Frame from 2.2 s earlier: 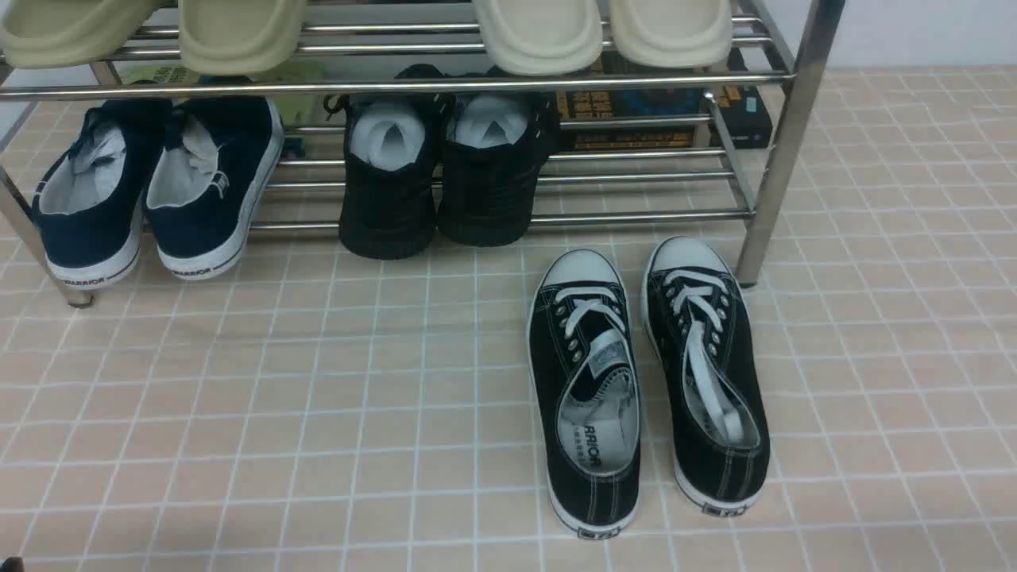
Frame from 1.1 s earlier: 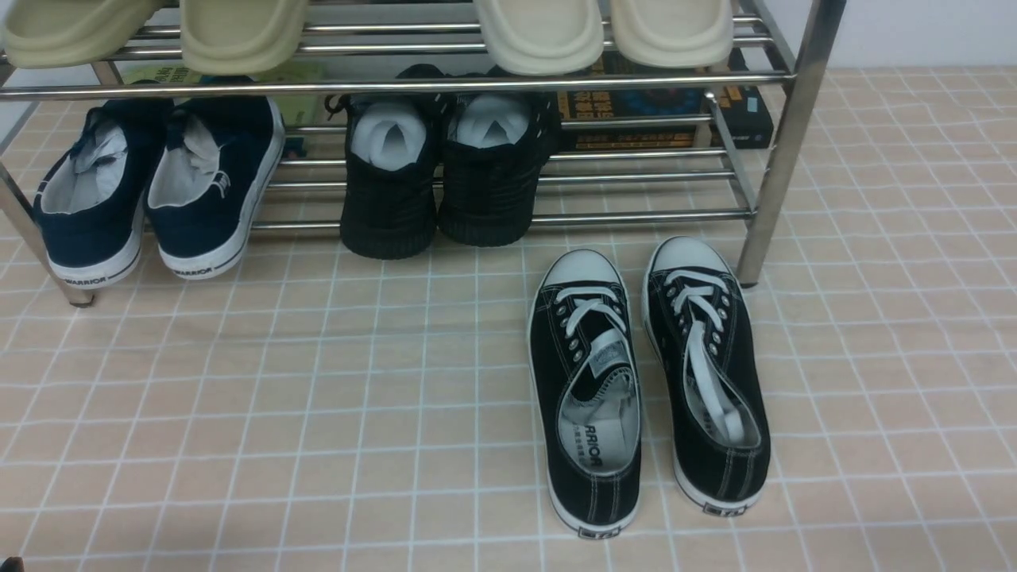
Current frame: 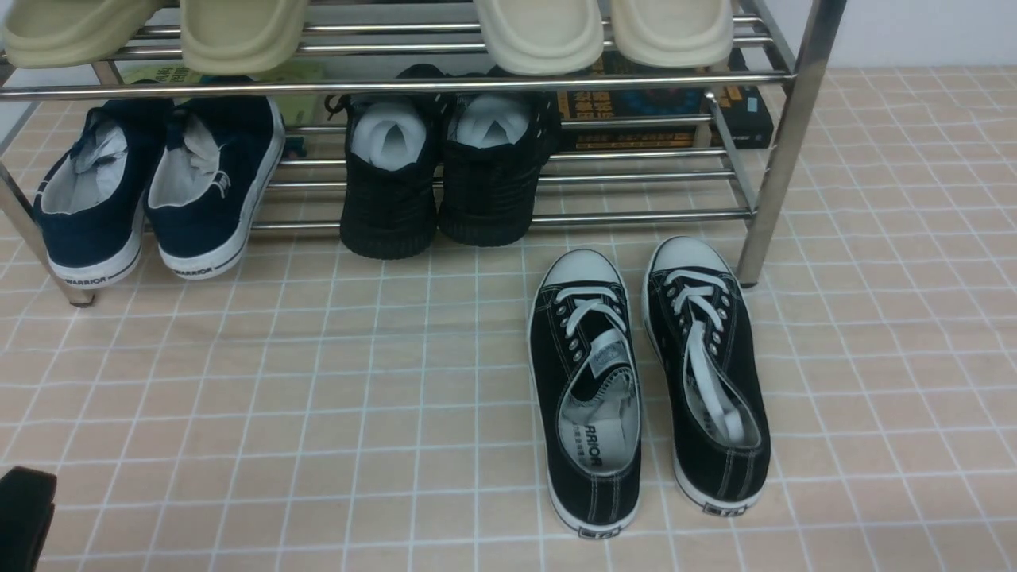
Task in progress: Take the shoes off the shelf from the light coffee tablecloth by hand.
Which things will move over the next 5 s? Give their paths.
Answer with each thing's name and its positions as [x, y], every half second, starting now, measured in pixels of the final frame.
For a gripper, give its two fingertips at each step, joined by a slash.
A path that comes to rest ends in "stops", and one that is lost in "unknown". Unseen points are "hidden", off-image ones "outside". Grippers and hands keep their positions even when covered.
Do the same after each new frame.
navy slip-on shoe: [100, 191] [100, 191] [100, 191] [100, 191] [100, 191] [100, 191] [100, 191] [76, 191] [41, 211] [33, 311] [25, 412]
robot's left gripper: [29, 513]/[34, 489] outside [94, 427]/[94, 427] outside [34, 195]/[38, 193] [95, 182]/[137, 172] [93, 198]/[138, 192] [115, 208]/[120, 208] outside outside outside

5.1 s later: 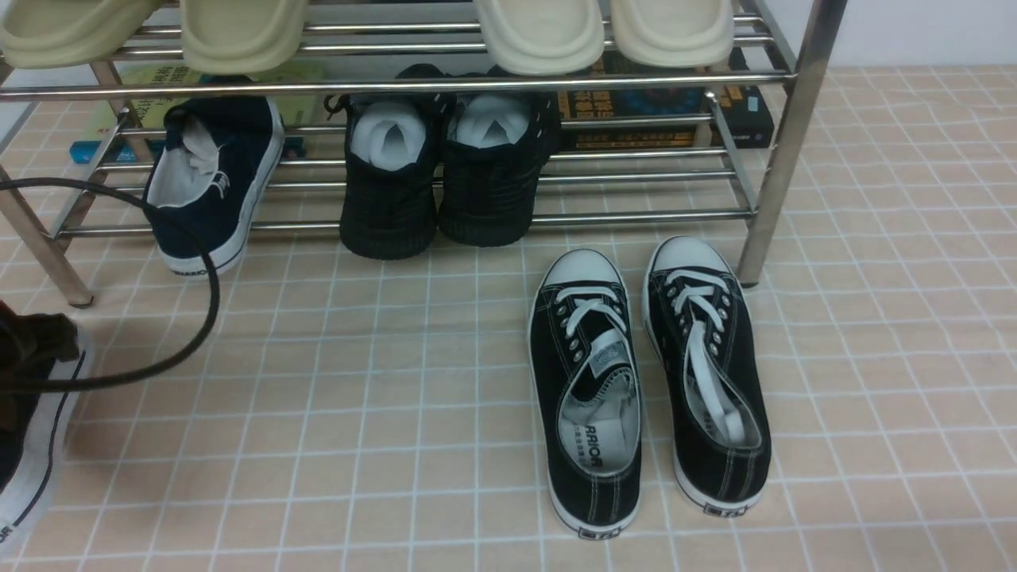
navy slip-on shoe: [24, 432] [25, 389] [45, 396] [65, 416] [73, 431] stops
navy slip-on shoe: [214, 181] [214, 181] [214, 181] [214, 181] [214, 181] [214, 181] [214, 181] [214, 181] [214, 181] [213, 186] [201, 245]
robot's left gripper: outside outside [9, 402]/[15, 402] [57, 434]/[63, 434] [59, 445]/[85, 446] [19, 319]/[59, 313] [102, 255]/[108, 253] [113, 190]/[166, 176] [138, 219]/[191, 205] [163, 231]/[168, 230] [110, 236]/[114, 235]

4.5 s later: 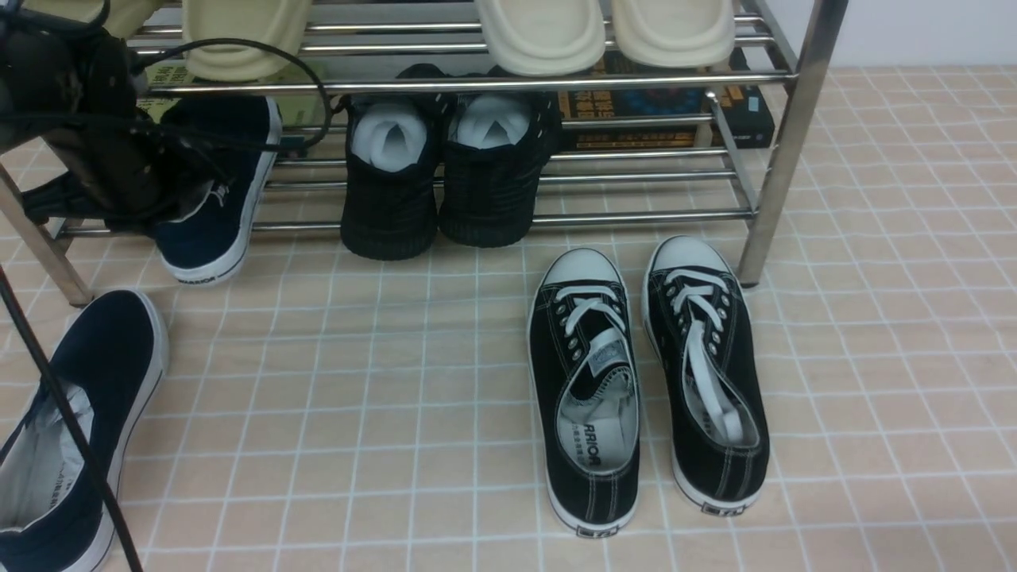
navy slip-on shoe: [213, 186] [201, 245] [190, 305] [178, 364] [186, 356] [190, 366] [189, 391] stops
robot's left gripper: [163, 231]/[168, 230] [110, 236]/[114, 235] [28, 261]/[34, 260] [98, 411]/[103, 409] [115, 408]/[120, 405] [122, 427]/[128, 424] [112, 430]/[149, 413] [61, 328]/[102, 312] outside outside outside

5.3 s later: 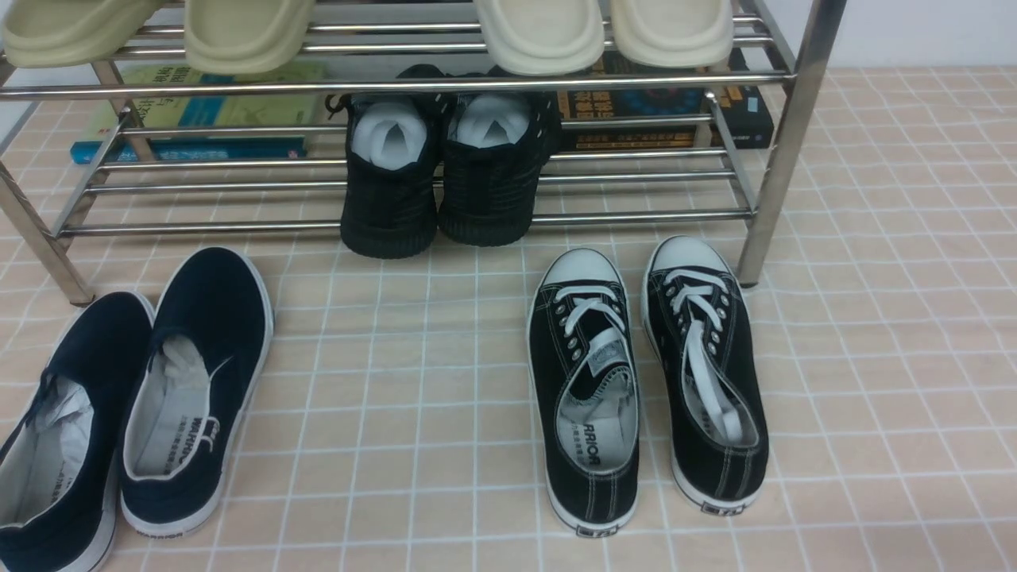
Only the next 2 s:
robot's left gripper: outside [32, 556]/[38, 556] outside outside outside

